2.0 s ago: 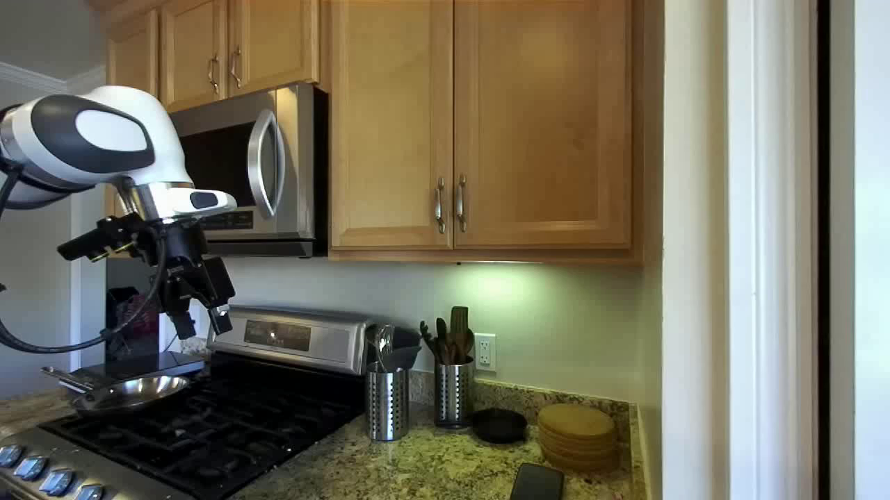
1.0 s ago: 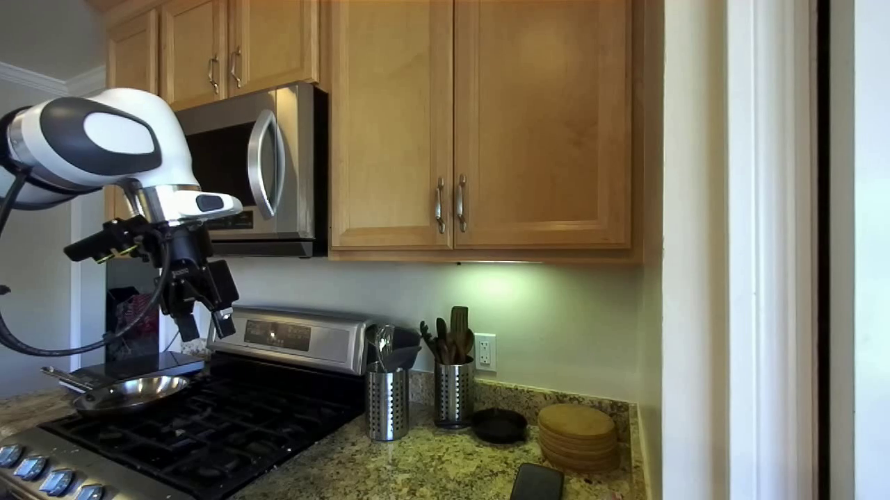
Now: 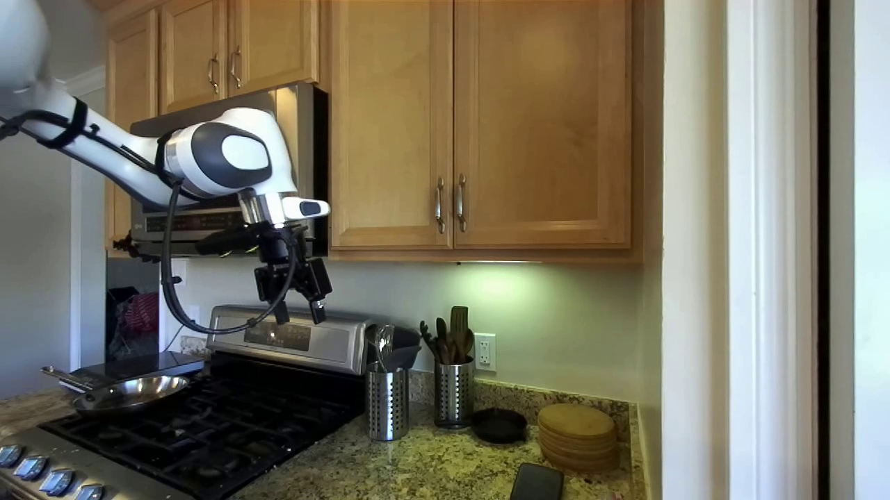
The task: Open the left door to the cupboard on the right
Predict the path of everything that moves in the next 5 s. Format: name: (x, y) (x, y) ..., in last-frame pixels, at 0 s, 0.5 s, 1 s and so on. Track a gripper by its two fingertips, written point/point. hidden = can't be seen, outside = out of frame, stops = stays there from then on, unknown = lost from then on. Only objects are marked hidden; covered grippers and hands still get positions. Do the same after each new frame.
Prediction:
gripper: (321, 322)/(286, 324) (337, 299)/(305, 301) (339, 297)/(308, 298) (382, 275)/(353, 275) (419, 237)/(390, 243) (430, 201)/(402, 208) (439, 213)/(411, 215) (448, 212)/(427, 214) (444, 205)/(435, 206) stops

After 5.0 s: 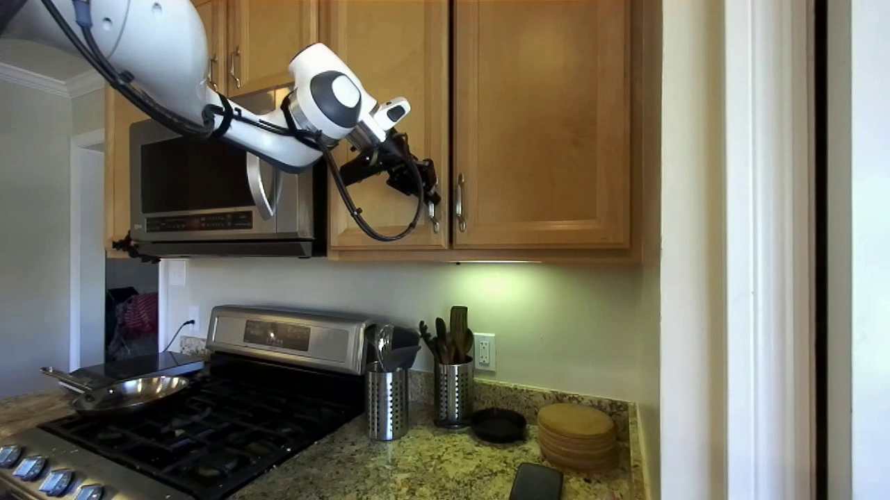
wooden cupboard door: (389, 124) (381, 124) (366, 124) (334, 124) (290, 124) stops
gripper: (438, 203)/(433, 204) (420, 200)/(416, 201) (388, 196)/(384, 198) (325, 191)/(321, 193) (243, 196)/(230, 201) (235, 198)/(199, 209) (239, 211)/(192, 214) (241, 228)/(191, 230) (292, 241)/(245, 249) (333, 244)/(290, 252) (349, 230)/(309, 238)

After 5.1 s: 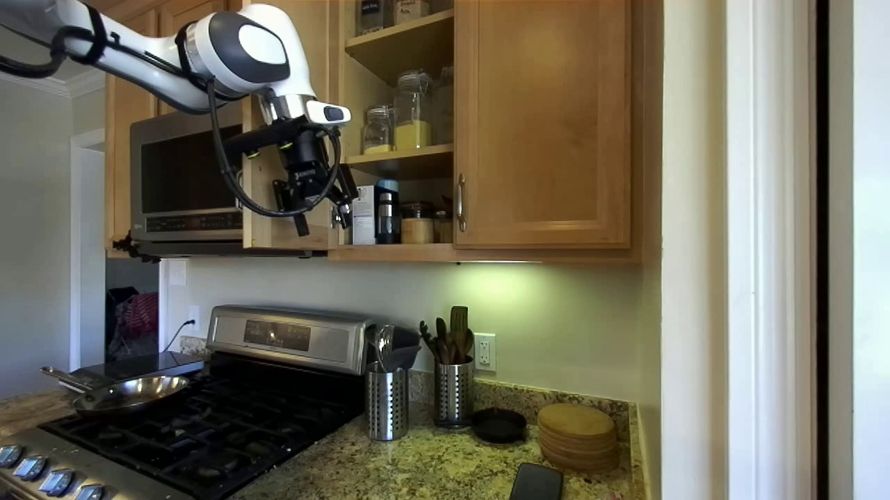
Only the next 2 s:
wooden cupboard door: (286, 124) (284, 124) (270, 124) (259, 124) (256, 124)
gripper: (348, 228)/(308, 236) (332, 216)/(292, 223) (297, 214)/(255, 219) (282, 218)/(239, 222) (315, 262)/(275, 267)

